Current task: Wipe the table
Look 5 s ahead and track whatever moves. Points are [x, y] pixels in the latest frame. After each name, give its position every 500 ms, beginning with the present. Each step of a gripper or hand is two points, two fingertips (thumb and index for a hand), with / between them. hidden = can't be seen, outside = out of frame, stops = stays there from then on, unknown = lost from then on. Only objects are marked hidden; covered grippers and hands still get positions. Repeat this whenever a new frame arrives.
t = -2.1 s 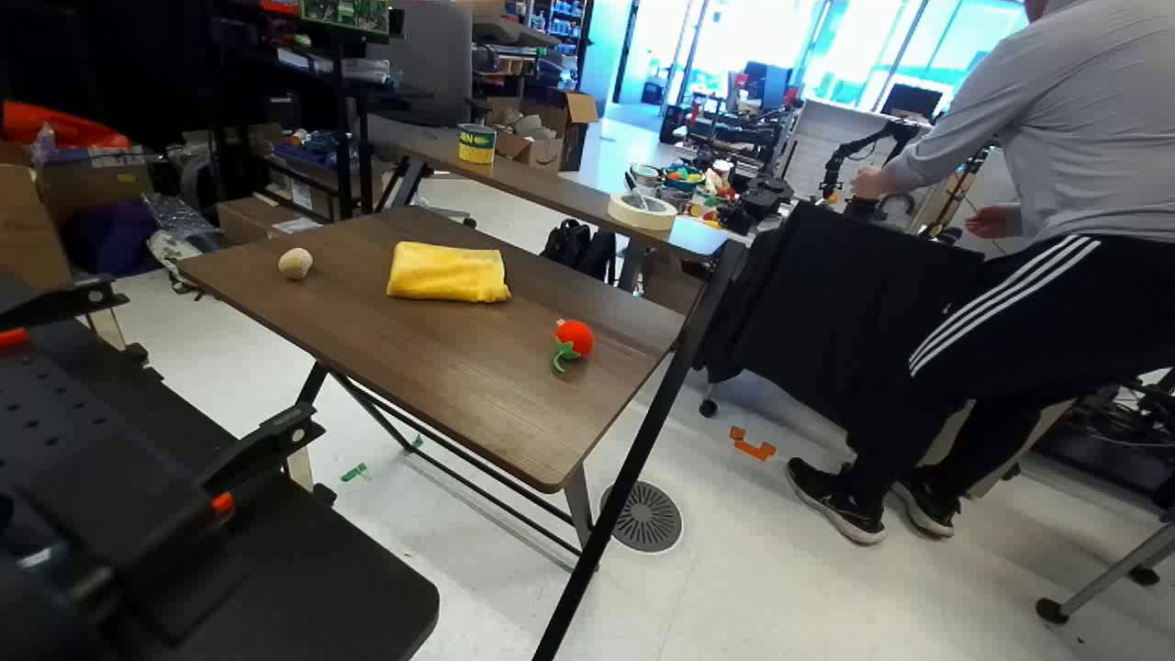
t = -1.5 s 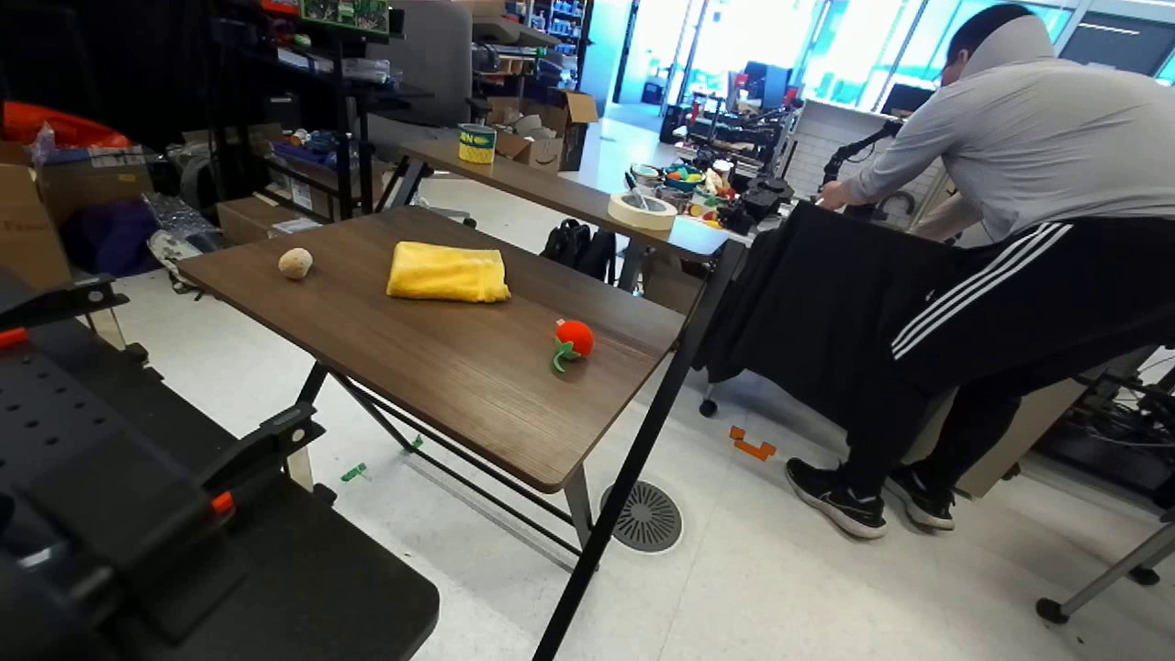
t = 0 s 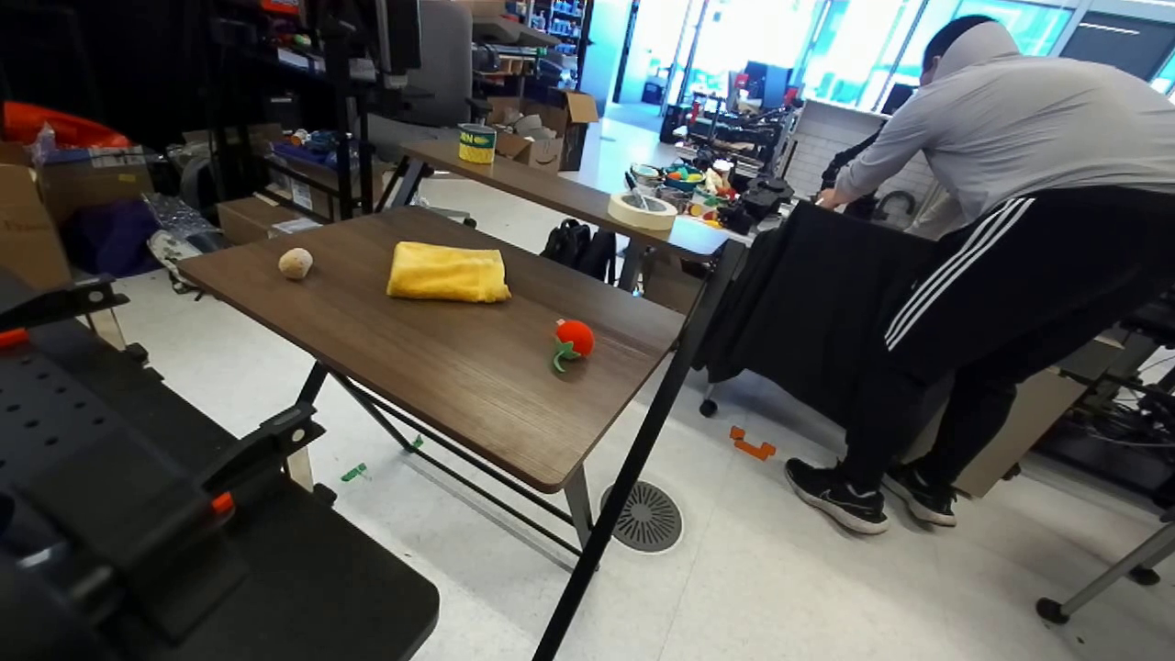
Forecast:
beige potato: [296, 264] [296, 264] [296, 264] [296, 264] [296, 264] [296, 264] [296, 264] [290, 261] [292, 259] [385, 225] [504, 239]
gripper: [399, 112]/[351, 85] [341, 52]/outside [330, 49]/outside [361, 113]/[305, 67] [413, 238]/[370, 211] [420, 282]/[381, 255] [364, 269]/[320, 242] [305, 257]/[257, 234] [295, 269]/[281, 263] [373, 233]/[373, 233] [552, 216]/[552, 216]

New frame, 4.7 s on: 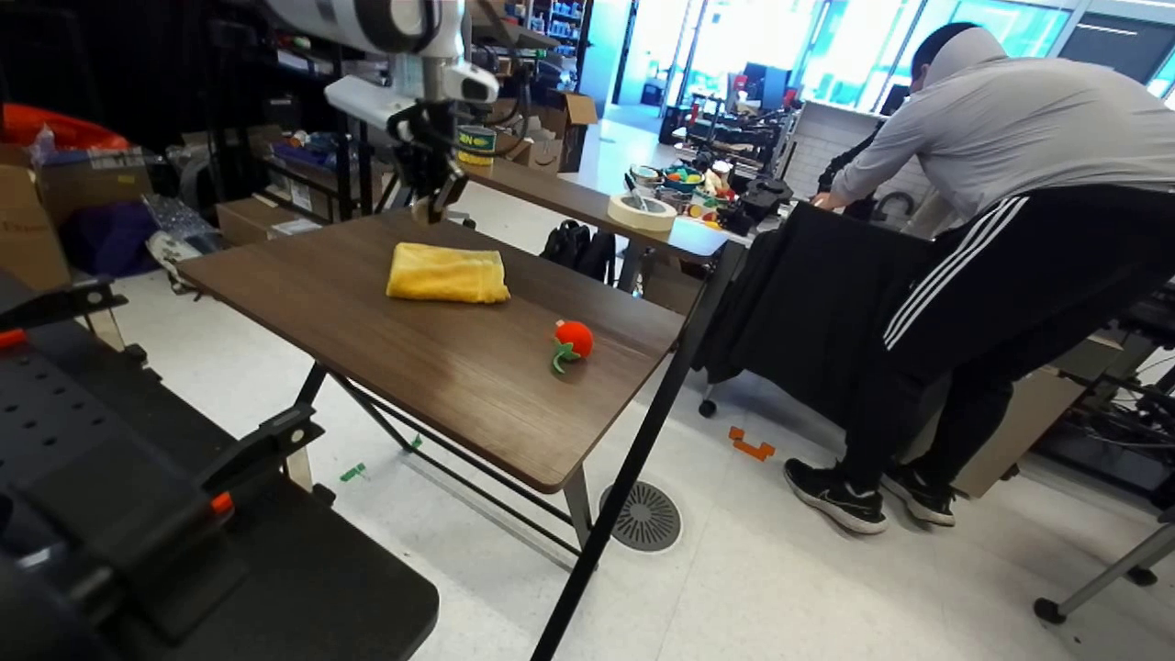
beige potato: [426, 209] [543, 254] [627, 299] [618, 332] [616, 332] [615, 326] [615, 325] [616, 325] [622, 327] stops
folded yellow towel: [448, 274] [448, 274] [448, 274] [448, 274] [448, 274] [448, 274] [448, 274] [459, 276] [513, 289] [527, 290] [463, 266]
gripper: [432, 217]/[432, 217] [599, 232]/[599, 232] [630, 313]/[630, 313] [621, 345]/[621, 345] [618, 343]/[611, 328] [570, 270]/[549, 240] [467, 262]/[441, 242] [462, 295]/[435, 278] [524, 297]/[499, 280] [553, 303]/[530, 282] [437, 267]/[417, 240]

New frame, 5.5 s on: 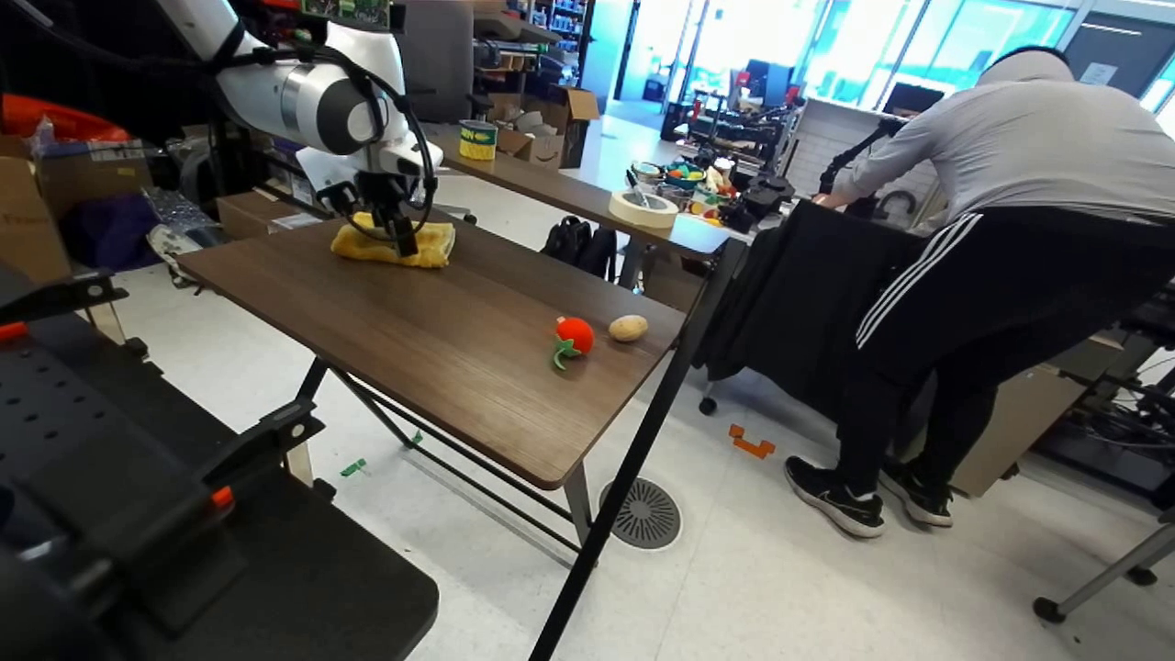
folded yellow towel: [395, 241] [500, 275] [471, 261] [424, 244] [370, 234] [314, 243] [268, 280] [316, 322] [427, 340] [455, 337] [417, 322]
human hand on the left: [822, 195]/[813, 202] [822, 195]/[813, 202] [824, 195]/[814, 202] [824, 193]/[815, 201] [833, 186]/[822, 195] [903, 194]/[895, 204] [997, 229]/[990, 241] [1037, 250]/[1032, 263] outside outside outside
gripper: [402, 266]/[382, 239] [506, 294]/[489, 267] [502, 295]/[486, 270] [428, 264]/[411, 243] [379, 261]/[354, 241] [332, 268]/[294, 246] [251, 295]/[196, 273] [398, 326]/[342, 316] [538, 341]/[484, 337] [496, 345]/[453, 331] [456, 331]/[419, 313]

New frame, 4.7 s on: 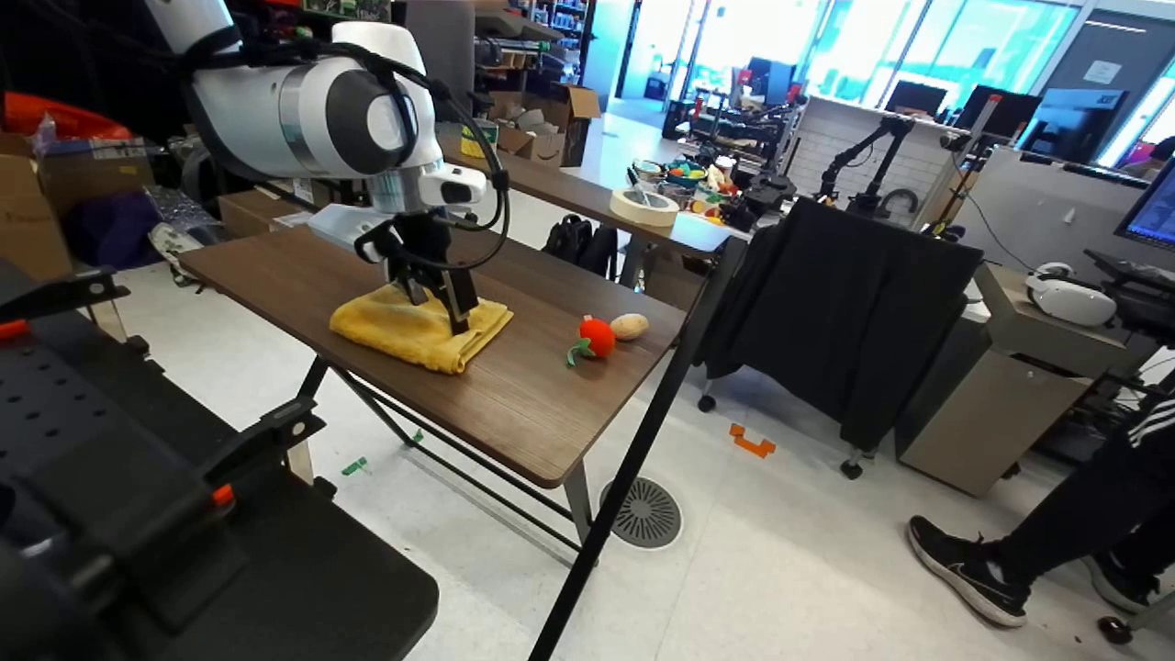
folded yellow towel: [422, 325] [409, 318] [356, 299] [397, 292] [437, 286] [464, 284] [490, 283] [489, 280] [404, 249] [391, 264] [469, 335]
red plush radish with green leaves: [593, 340] [591, 338] [591, 338] [591, 338] [591, 338] [591, 338] [591, 338] [591, 338] [591, 338] [591, 338] [616, 348]
gripper: [461, 335]/[422, 318] [449, 330]/[410, 312] [402, 325]/[359, 303] [553, 324]/[515, 306] [497, 315]/[464, 297] [403, 281]/[369, 263] [482, 278]/[452, 265] [521, 297]/[495, 282] [416, 268]/[389, 250] [408, 284]/[373, 266] [512, 344]/[471, 336]

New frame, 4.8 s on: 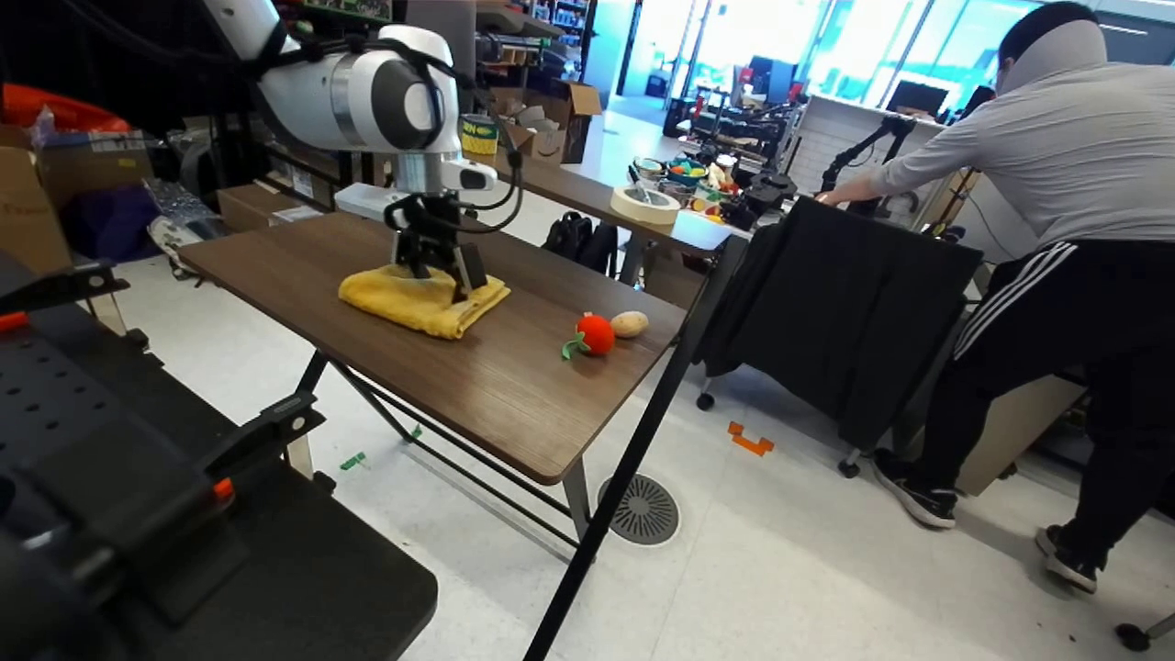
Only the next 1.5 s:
folded yellow towel: [424, 297] [524, 384] [449, 357] [382, 301]
red plush radish with green leaves: [591, 338] [648, 383] [648, 650] hidden
gripper: [459, 317]/[420, 303] [577, 387]/[532, 383] [485, 367]/[441, 356] [421, 309]/[379, 294]

